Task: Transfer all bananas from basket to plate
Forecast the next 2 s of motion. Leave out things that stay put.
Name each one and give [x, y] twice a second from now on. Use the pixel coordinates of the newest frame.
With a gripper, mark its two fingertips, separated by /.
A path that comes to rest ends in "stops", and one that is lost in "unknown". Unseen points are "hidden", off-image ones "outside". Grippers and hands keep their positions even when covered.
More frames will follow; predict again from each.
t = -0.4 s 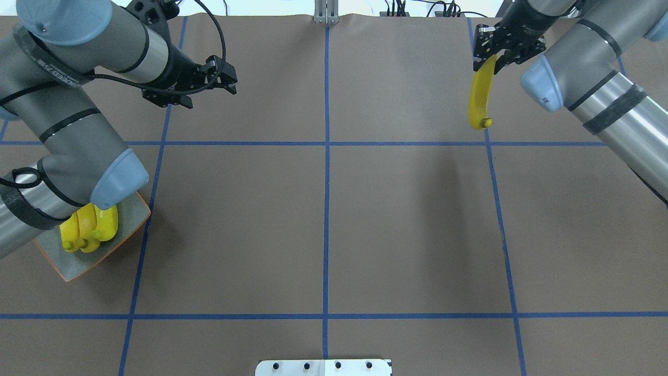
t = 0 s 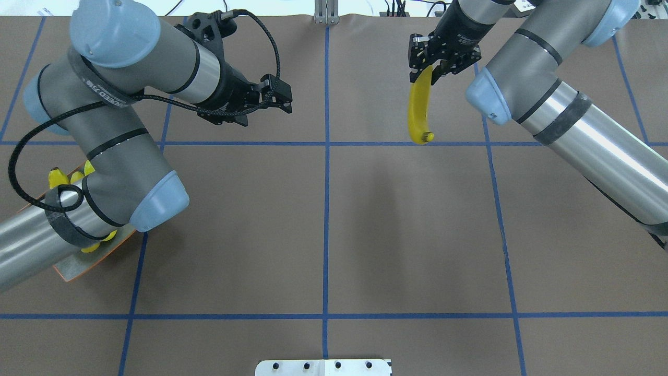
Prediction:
yellow banana: [420, 103] [373, 123] [356, 134] [348, 141] [348, 141]
robot's left gripper: [256, 125]/[297, 114] [298, 148]/[339, 136] [314, 148]/[355, 136] [320, 153]/[361, 141] [328, 158]/[369, 145]
robot's right gripper: [404, 82]/[421, 84] [363, 100]/[379, 102] [347, 107]/[364, 109] [338, 113]/[355, 114] [337, 113]/[354, 114]

